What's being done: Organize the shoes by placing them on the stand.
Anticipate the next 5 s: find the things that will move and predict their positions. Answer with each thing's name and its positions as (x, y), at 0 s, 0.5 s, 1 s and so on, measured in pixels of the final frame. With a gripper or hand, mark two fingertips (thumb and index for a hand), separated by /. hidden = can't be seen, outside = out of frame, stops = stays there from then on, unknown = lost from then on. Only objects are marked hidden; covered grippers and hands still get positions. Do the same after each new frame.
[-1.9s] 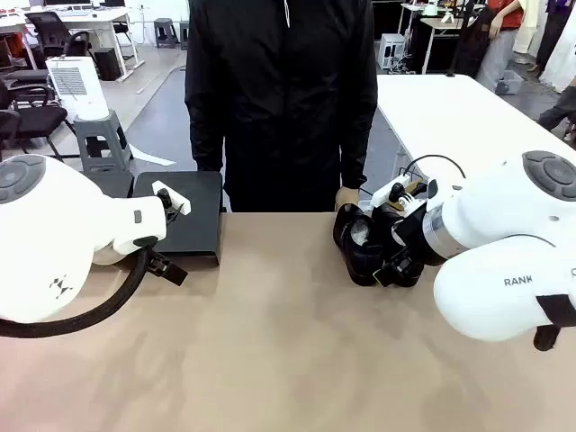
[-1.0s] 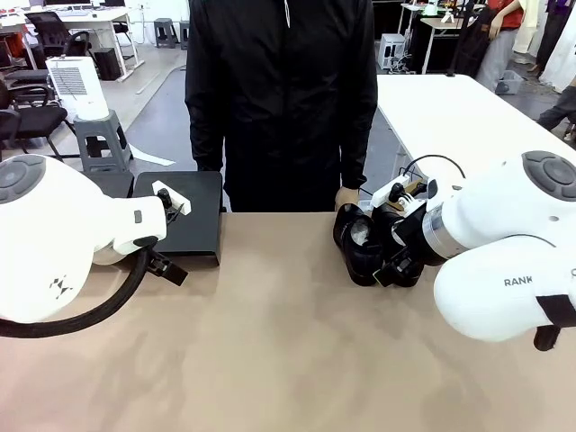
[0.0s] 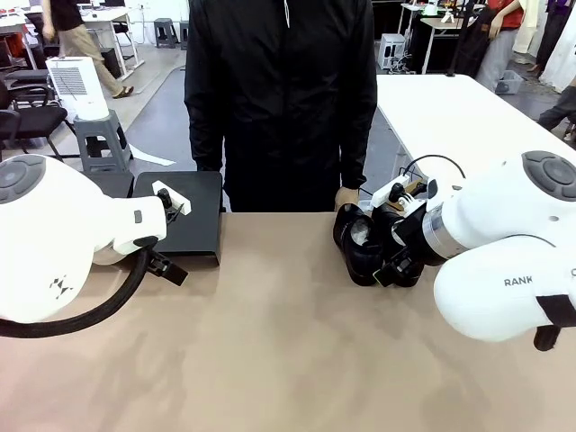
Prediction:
black leather shoe: (358, 245) (358, 245) (358, 245) (358, 245) (358, 245) (358, 245) (358, 245) (356, 243) (353, 241) (355, 176) (348, 123)
wooden shoe brush: hidden hidden hidden hidden hidden hidden hidden hidden (321, 220) (300, 165) (260, 137)
hand on the left: outside outside outside outside outside outside outside outside (317, 219)/(326, 242) (292, 161)/(314, 182) (251, 130)/(276, 148)
hand on the right: (337, 209)/(345, 214) (337, 209)/(345, 214) (337, 209)/(345, 214) (337, 209)/(345, 214) (337, 209)/(345, 214) (339, 208)/(346, 213) (341, 205)/(350, 211) (353, 209)/(360, 218) (364, 213)/(371, 225) (363, 161)/(343, 181) (351, 121)/(318, 141)
robot's left gripper: (182, 278)/(149, 257) (182, 277)/(149, 256) (159, 236)/(124, 221) (97, 223)/(67, 216) stops
robot's right gripper: (409, 252)/(379, 276) (409, 251)/(379, 275) (442, 206)/(408, 221) (510, 183)/(481, 193) (531, 205)/(504, 215) (532, 214)/(505, 225) (532, 214)/(505, 224) (532, 214)/(505, 224) (532, 214)/(505, 224) (532, 214)/(505, 225) (545, 205)/(515, 213)

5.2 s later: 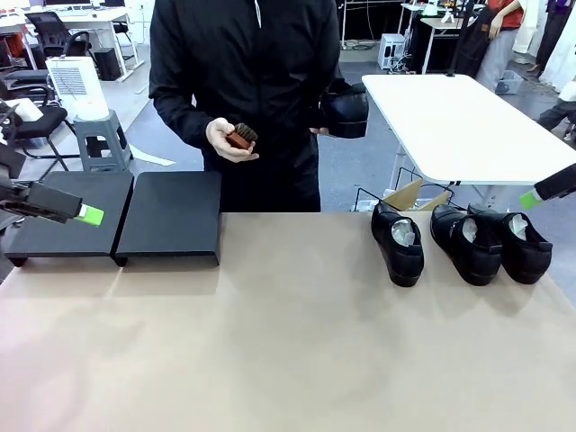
black leather shoe: (343, 109) (340, 110) (338, 112) (336, 113) (344, 116) (350, 115) (350, 117) (343, 123) (335, 124) (331, 117) (336, 104)
wooden shoe brush: (240, 137) (267, 123) (294, 109) (320, 95) (319, 94) (316, 92) (317, 94) (314, 98) (318, 103) (323, 103) (324, 96)
hand on the left: (232, 129)/(254, 146) (262, 112)/(278, 126) (292, 96)/(303, 106) (322, 80)/(328, 86) (324, 78)/(332, 80) (325, 74)/(339, 74) (324, 75)/(338, 75) (322, 82)/(337, 83) (327, 87)/(344, 91) (330, 88)/(347, 98) (327, 82)/(340, 97)
hand on the right: (344, 112)/(311, 130) (349, 112)/(317, 129) (354, 112)/(322, 128) (359, 112)/(328, 128) (354, 119)/(310, 125) (351, 126)/(308, 135) (353, 127)/(313, 131) (351, 140)/(315, 149) (350, 143)/(322, 156) (351, 137)/(322, 151) (351, 125)/(310, 133)
robot's right gripper: (554, 195)/(522, 203) (543, 203)/(510, 211) (539, 209)/(506, 217) (524, 210)/(496, 216) (514, 217)/(493, 221) (508, 228)/(486, 231) (505, 232)/(482, 234) (501, 238)/(478, 240) (497, 243)/(476, 244) (487, 245)/(484, 245) (487, 246)/(485, 246)

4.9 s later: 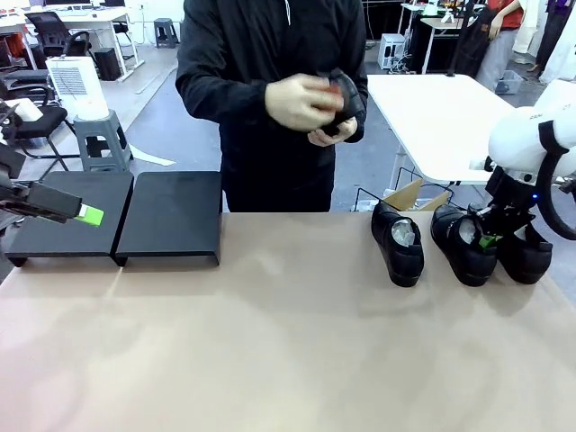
black leather shoe: (335, 104) (340, 108) (340, 121) (346, 115) (352, 109) (358, 104) (340, 106) (342, 121) (346, 157) (348, 199) (351, 240)
black leather shoe: (464, 245) (472, 235) (498, 202) (471, 217) (444, 232) (417, 247) (354, 289) (335, 322) (332, 336) (330, 347) (328, 357)
wooden shoe brush: (324, 97) (324, 90) (318, 93) (293, 98) (269, 103) (245, 108) (244, 111) (256, 113) (260, 117) (261, 121) (262, 125)
hand on the left: (328, 83)/(342, 101) (326, 77)/(333, 81) (327, 76)/(340, 76) (298, 82)/(310, 90) (268, 89)/(280, 104) (239, 96)/(250, 119) (239, 100)/(251, 120) (252, 102)/(263, 123) (257, 106)/(267, 127) (258, 110)/(267, 131) (259, 114)/(267, 136)
hand on the right: (352, 123)/(311, 136) (347, 132)/(305, 123) (347, 144)/(311, 150) (352, 138)/(315, 145) (358, 133)/(319, 139) (364, 127)/(323, 134) (350, 127)/(308, 132) (347, 135)/(313, 141) (347, 158)/(331, 169) (347, 185)/(351, 201) (347, 212)/(371, 232)
robot's right gripper: (487, 246)/(486, 246) (496, 234)/(495, 234) (533, 203)/(531, 203) (536, 213)/(534, 213) (451, 240)/(449, 240) (448, 248)/(447, 248) (379, 299)/(377, 299) (360, 326)/(358, 326) (348, 352)/(347, 352) (357, 361)/(340, 360) (375, 363)/(334, 360)

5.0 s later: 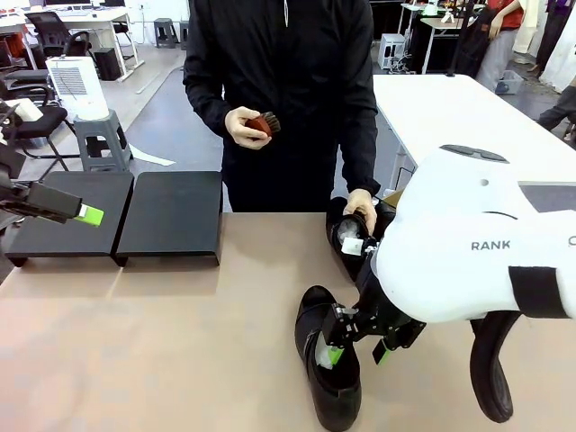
black leather shoe: (399, 244) (399, 244) (399, 244) (399, 244) (399, 244) (399, 244) (399, 244) (395, 236) (375, 198) (356, 159) (338, 127)
wooden shoe brush: (262, 125) (257, 122) (253, 118) (249, 118) (245, 122) (252, 124) (261, 125) (268, 126) (269, 123) (269, 121) (268, 117)
hand on the left: (259, 114)/(267, 136) (254, 111)/(263, 132) (249, 108)/(259, 129) (244, 108)/(255, 128) (241, 112)/(253, 132) (248, 114)/(258, 134) (256, 115)/(266, 136) (264, 115)/(273, 136) (264, 113)/(274, 134) (264, 111)/(275, 132) (264, 108)/(275, 127)
hand on the right: (347, 212)/(371, 232) (340, 208)/(357, 223) (333, 205)/(342, 213) (327, 203)/(332, 208) (323, 206)/(328, 210) (340, 209)/(357, 218) (363, 214)/(395, 227) (379, 209)/(420, 228) (365, 170)/(396, 197) (351, 131)/(372, 166) (340, 99)/(351, 141)
robot's left gripper: (98, 219)/(67, 215) (98, 219)/(67, 215) (98, 219)/(67, 215) (98, 219)/(67, 215) (98, 219)/(67, 215) (98, 219)/(67, 215) (98, 219)/(67, 215) (163, 230)/(119, 226) (187, 278)/(138, 272) (252, 338)/(192, 331) (294, 357)/(231, 355)
robot's right gripper: (375, 363)/(334, 360) (383, 362)/(331, 359) (383, 363)/(331, 359) (393, 354)/(340, 353) (485, 323)/(425, 321) (535, 325)/(468, 322) outside/(556, 305) stops

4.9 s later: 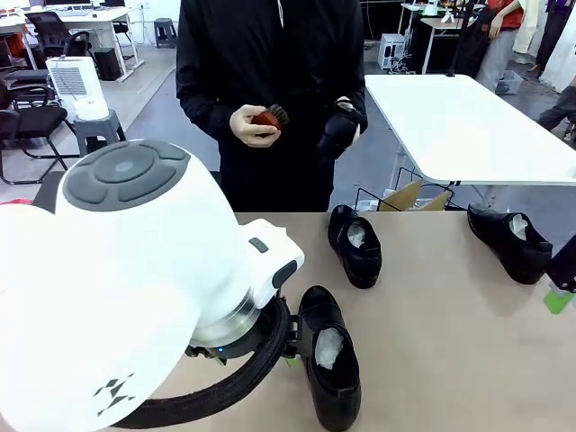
black leather shoe: (340, 129) (331, 122) (322, 116) (317, 111) (325, 114) (333, 116) (340, 118) (343, 117) (347, 117) (348, 121) (352, 129)
black leather shoe: (328, 357) (328, 357) (328, 357) (329, 357) (330, 358) (332, 358) (323, 353) (272, 330) (220, 306) (165, 233) (157, 223)
wooden shoe brush: (269, 119) (263, 111) (257, 103) (256, 96) (275, 93) (295, 89) (311, 86) (313, 87) (315, 88) (319, 92) (322, 102)
hand on the left: (265, 110)/(276, 130) (259, 101)/(269, 119) (254, 92)/(262, 108) (254, 84)/(261, 98) (276, 79)/(285, 88) (297, 74)/(308, 77) (316, 71)/(328, 70) (320, 73)/(334, 74) (325, 75)/(339, 78) (330, 77)/(346, 81) (334, 89)/(349, 93)
hand on the right: (340, 100)/(353, 141) (337, 98)/(343, 138) (334, 95)/(332, 135) (333, 94)/(324, 132) (341, 99)/(321, 129) (348, 103)/(319, 126) (354, 108)/(316, 124) (353, 118)/(315, 130) (351, 129)/(313, 135) (356, 130)/(325, 148) (368, 114)/(329, 151)
robot's left gripper: (296, 355)/(233, 354) (332, 336)/(267, 334) (394, 345)/(332, 345) (405, 365)/(346, 364) (397, 364)/(344, 364) (384, 374)/(356, 374) (365, 376)/(362, 376) (368, 382)/(365, 381) (266, 334)/(263, 334) (187, 248)/(184, 248) (159, 236)/(156, 236)

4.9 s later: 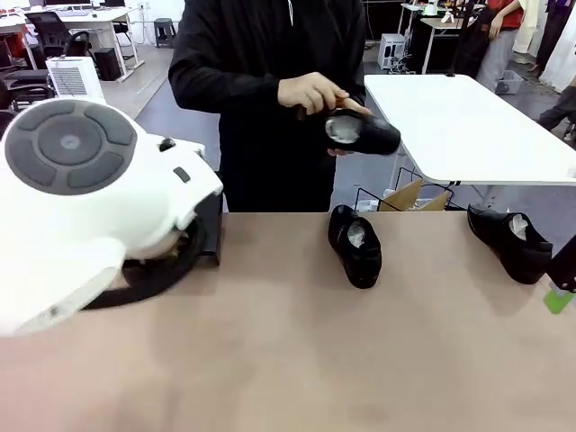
black leather shoe: (354, 131) (343, 123) (333, 115) (333, 105) (345, 96) (358, 87) (352, 105) (340, 107) (348, 103) (343, 108) (337, 110)
black leather shoe: (157, 227) (154, 209) (151, 191) (147, 195) (146, 198) (145, 201) stops
wooden shoe brush: (321, 104) (324, 94) (328, 85) (332, 82) (333, 79) (335, 77) (334, 78) (339, 78) (319, 92) (288, 104) (263, 109)
hand on the left: (334, 91)/(348, 95) (336, 80)/(352, 84) (338, 68)/(356, 73) (339, 66)/(352, 76) (342, 59)/(347, 74) (344, 53)/(342, 71) (345, 60)/(358, 67) (354, 60)/(371, 66) (323, 77)/(335, 93) (287, 91)/(297, 109) (260, 97)/(271, 114)
hand on the right: (369, 112)/(328, 151) (363, 121)/(329, 148) (356, 131)/(330, 145) (352, 115)/(329, 131) (358, 114)/(328, 117) (364, 112)/(328, 104) (359, 125)/(324, 131) (352, 126)/(322, 136) (357, 126)/(321, 127) (350, 129)/(313, 128) (343, 129)/(305, 127)
robot's left gripper: (177, 249)/(174, 249) (125, 187)/(123, 186) (163, 201)/(161, 201) (160, 207)/(158, 206) (154, 211)/(152, 211) (156, 214)/(154, 214) (160, 215)/(147, 212) (170, 213)/(137, 205) (170, 208)/(127, 200) (171, 210)/(129, 202) (171, 196)/(124, 189)

